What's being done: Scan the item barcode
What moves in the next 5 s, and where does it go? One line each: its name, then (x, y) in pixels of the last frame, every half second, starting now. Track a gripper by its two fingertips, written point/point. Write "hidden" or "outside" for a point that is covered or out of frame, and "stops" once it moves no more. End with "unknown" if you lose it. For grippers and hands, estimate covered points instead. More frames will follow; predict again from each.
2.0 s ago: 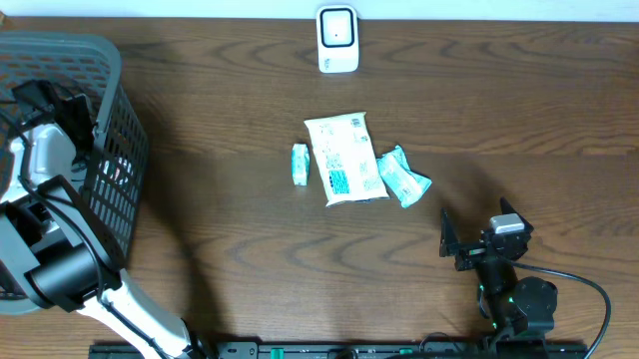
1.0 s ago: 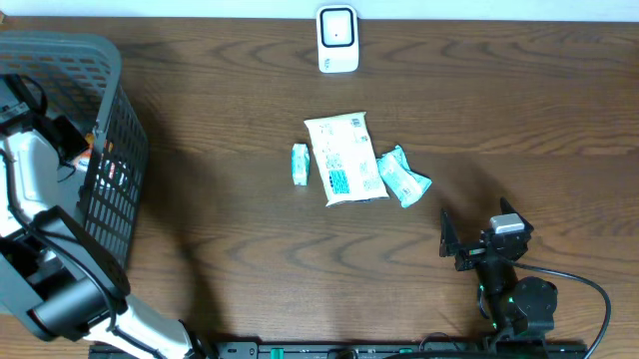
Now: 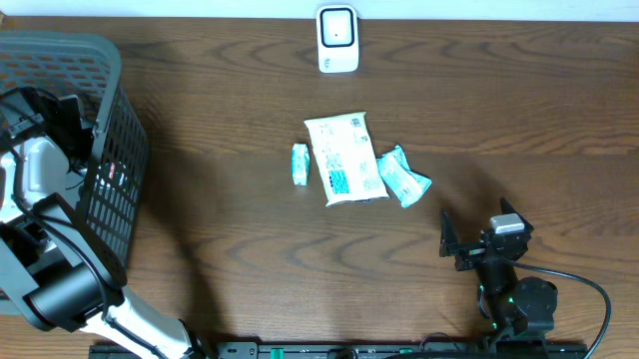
small orange packet: hidden hidden hidden hidden hidden (5, 78) (149, 88) (235, 135) (257, 179) (266, 189) (266, 189)
robot's left gripper: (73, 156)/(111, 147) (78, 156)/(111, 149) (69, 161)/(99, 154) (75, 160)/(90, 157) (54, 142)/(69, 138) outside/(13, 97) (159, 90)/(173, 86) (225, 148)/(239, 147) (242, 173)/(273, 167) (231, 137)/(277, 125) (22, 133)/(76, 89)

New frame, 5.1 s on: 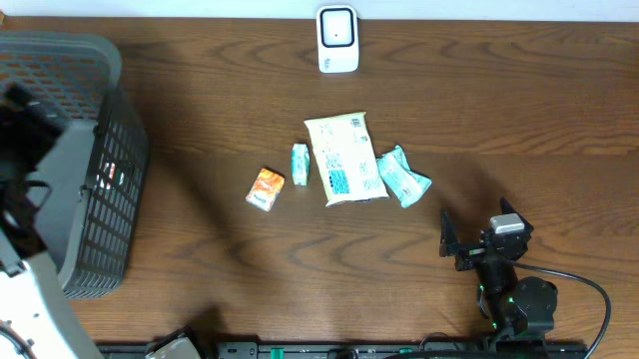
dark green box with white ring: (112, 174) (112, 174) (112, 174) (112, 174) hidden hidden hidden (66, 118) (209, 110) (254, 111) (257, 125)
robot's left gripper: outside/(33, 102) (30, 194)/(59, 147) (72, 208)/(100, 169) (82, 196)/(115, 163) (94, 191)/(124, 167) (103, 182)/(115, 173) (80, 154)/(85, 149) (71, 111)/(77, 105) (212, 97)/(217, 95) (270, 100)/(271, 97) (276, 115)/(276, 112)

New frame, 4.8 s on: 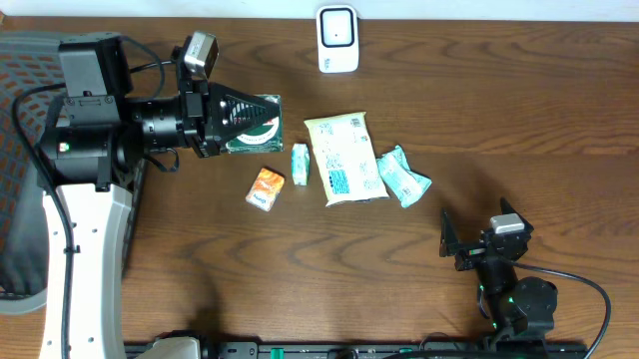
dark green box with white ring: (254, 124) (262, 128) (287, 130) (313, 134) (314, 139) hidden hidden hidden hidden hidden (388, 127)
robot's left gripper: (275, 114)/(276, 111) (284, 119)/(284, 116) (304, 123)/(305, 123) (332, 129)/(334, 129) (330, 142)/(334, 144) (333, 119)/(339, 122) (373, 127)/(379, 130) (379, 130)/(384, 133) (387, 127)/(393, 129) (366, 134)/(395, 146) (335, 106)/(371, 117)

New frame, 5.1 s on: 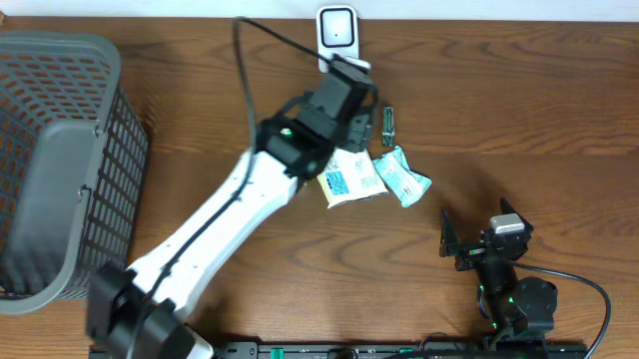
robot's left gripper: (321, 106)/(358, 117) (248, 110)/(286, 108) (196, 122)/(241, 108) stops
robot's right gripper: (444, 211)/(498, 201) (444, 211)/(498, 201) (452, 209)/(508, 201) (431, 215)/(484, 195) (422, 195)/(471, 166) (414, 152)/(458, 131) (375, 158)/(410, 133) (357, 142)/(391, 128) (297, 131)/(329, 122) (279, 160)/(309, 153) (285, 164)/(307, 159)

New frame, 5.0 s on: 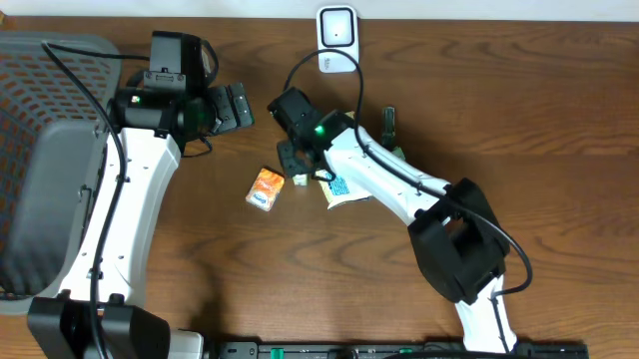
small teal tissue pack: (301, 165) hidden (312, 146) (347, 117) (387, 88) (410, 96) (421, 134) (429, 152) (429, 147) (427, 142) (419, 146)
robot's right gripper: (285, 164)/(307, 159) (293, 176)/(306, 173) (305, 175)/(305, 175) (359, 128)/(359, 128) (398, 95)/(398, 95) (411, 113)/(411, 113) (427, 158)/(427, 158) (430, 160)/(450, 169) (433, 158)/(444, 164) (432, 156)/(432, 156) (419, 159)/(419, 159)

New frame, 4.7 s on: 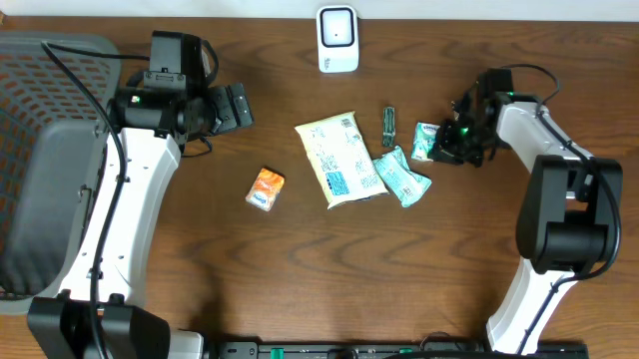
dark green box with white ring: (388, 127) (378, 127) (369, 130) stops
small teal tissue pack: (426, 142) (415, 149) (410, 152) (410, 152) (410, 152) (430, 145) (431, 143) (425, 137) (413, 128) (400, 119) (372, 109)
robot's right gripper: (432, 156)/(432, 156) (417, 157)/(417, 157) (422, 155)/(433, 159) (406, 157)/(420, 162) (410, 161)/(423, 165) (432, 153)/(448, 156) (434, 152)/(442, 155) (435, 154)/(435, 154) (406, 139)/(406, 139) (405, 135)/(405, 135) (376, 157)/(376, 157)

